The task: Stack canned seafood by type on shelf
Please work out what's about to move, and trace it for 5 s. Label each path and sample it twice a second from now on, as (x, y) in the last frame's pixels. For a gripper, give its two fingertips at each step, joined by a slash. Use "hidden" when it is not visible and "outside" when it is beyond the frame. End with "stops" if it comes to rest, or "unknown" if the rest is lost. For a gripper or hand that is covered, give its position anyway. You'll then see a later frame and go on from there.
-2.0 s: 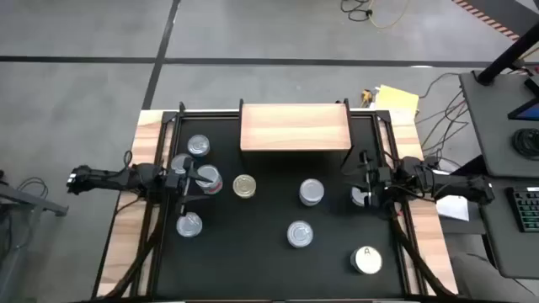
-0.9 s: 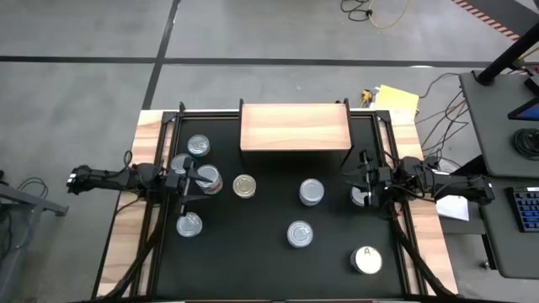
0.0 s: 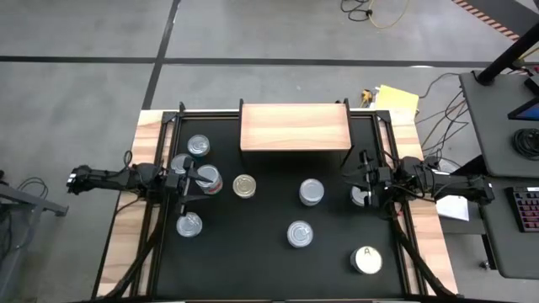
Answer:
left gripper: (212, 182)/(210, 197) (212, 182)/(210, 197) (212, 182)/(210, 197) (212, 182)/(210, 197) (209, 174)/(205, 189) (207, 172)/(204, 187) (213, 171)/(211, 183) (219, 170)/(220, 179) (212, 172)/(211, 183) (204, 171)/(203, 190) (202, 173)/(206, 192)

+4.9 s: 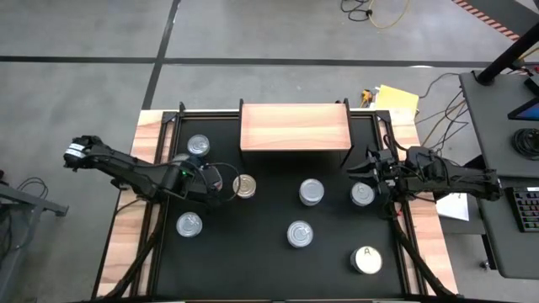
short silver can with purple label: (208, 177) (209, 177) (210, 178) (211, 181) (212, 185) (214, 187) (214, 186) (215, 187) (213, 183) (197, 177) (197, 177)
left gripper: (202, 173)/(205, 192) (200, 173)/(208, 191) (199, 174)/(212, 190) (199, 176)/(213, 192) (199, 179)/(215, 195) (199, 181)/(216, 197) (198, 180)/(218, 196) (198, 176)/(223, 195) (199, 179)/(224, 194) (198, 178)/(220, 195) (194, 170)/(208, 192)
right gripper: (346, 170)/(348, 176) (347, 167)/(349, 173) (345, 166)/(347, 171) (342, 167)/(344, 172) (339, 169)/(341, 174) (338, 170)/(339, 174) stops

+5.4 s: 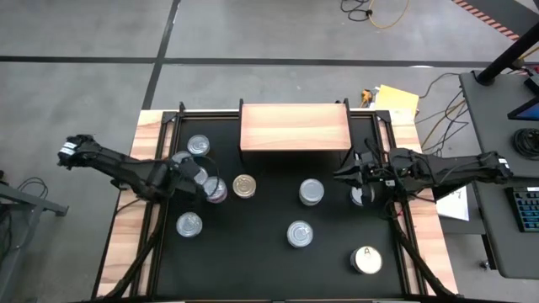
short silver can with purple label: (197, 177) (197, 177) (198, 178) (200, 181) (201, 183) (201, 184) (201, 187) (200, 190) (200, 194) (198, 197) (196, 199)
left gripper: (191, 164)/(199, 190) (190, 165)/(197, 189) (192, 167)/(199, 191) (195, 170)/(200, 194) (196, 171)/(201, 196) (198, 173)/(202, 198) (198, 175)/(202, 201) (197, 178)/(202, 205) (197, 181)/(203, 208) (195, 184)/(196, 212) (194, 187)/(192, 214)

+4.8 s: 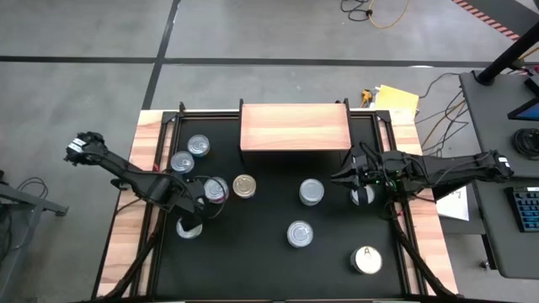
short silver can with purple label: (196, 199) (196, 200) (197, 203) (205, 202) (226, 196) (239, 196) (262, 192) (270, 186) (265, 168) (261, 149) (264, 137)
left gripper: (194, 186)/(192, 214) (194, 188)/(193, 215) (195, 190)/(195, 216) (203, 192)/(206, 211) (222, 189)/(229, 199) (235, 190)/(242, 198) (259, 186)/(260, 197) (265, 179)/(265, 191) (261, 162)/(261, 172) (257, 144)/(257, 152) (260, 131)/(259, 140)
right gripper: (329, 176)/(331, 180) (329, 176)/(331, 180) (329, 176)/(331, 180) (329, 176)/(331, 180) (329, 176)/(331, 180) (329, 175)/(330, 179) (327, 174)/(328, 179) (316, 179)/(318, 183) (314, 181)/(315, 185) (311, 183)/(312, 188) (311, 184)/(312, 189)

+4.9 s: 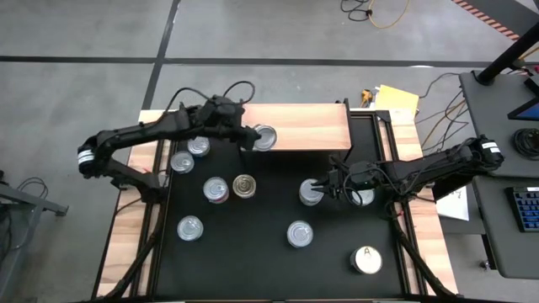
short silver can with purple label: (264, 137) (267, 135) (267, 134) (265, 129) (266, 129) (266, 130) (266, 130) (267, 129) (265, 127) (262, 126) (260, 124)
left gripper: (259, 131)/(259, 140) (264, 128)/(260, 141) (265, 127)/(260, 141) (265, 125)/(260, 139) (265, 124)/(259, 138) (265, 137)/(260, 157) (266, 140)/(265, 159) (269, 141)/(271, 159) (268, 140)/(269, 158) (265, 139)/(265, 157) (265, 137)/(263, 157)

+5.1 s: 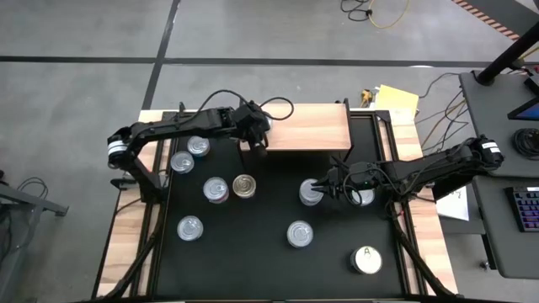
short silver can with purple label: (260, 124) (259, 120) (258, 118) (258, 118) (258, 118) (257, 117) stops
left gripper: (265, 137)/(264, 157) (266, 134)/(263, 153) (266, 133)/(259, 146) (266, 132)/(255, 141) (266, 131)/(255, 140) (265, 130)/(254, 139) (264, 129)/(252, 138) (267, 148)/(257, 160) (267, 185)/(261, 196) (260, 207)/(258, 211) (258, 217)/(255, 222)
right gripper: (311, 183)/(312, 189) (311, 183)/(312, 189) (311, 184)/(312, 189) (312, 184)/(312, 189) (312, 184)/(312, 189) (312, 184)/(312, 189) (312, 184)/(312, 189) (311, 185)/(312, 190) (310, 189)/(311, 194) (311, 202)/(312, 208) (312, 220)/(314, 227)

